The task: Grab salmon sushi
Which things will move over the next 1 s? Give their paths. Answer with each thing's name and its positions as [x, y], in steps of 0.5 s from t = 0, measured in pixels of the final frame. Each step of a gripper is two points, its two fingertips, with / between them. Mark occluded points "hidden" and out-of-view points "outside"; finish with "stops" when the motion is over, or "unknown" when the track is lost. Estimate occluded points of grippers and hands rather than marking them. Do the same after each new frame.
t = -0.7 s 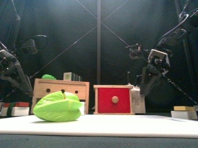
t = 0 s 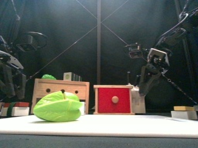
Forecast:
left gripper: [12, 97]/[22, 98] [7, 99]/[21, 99] [3, 103]/[20, 103]

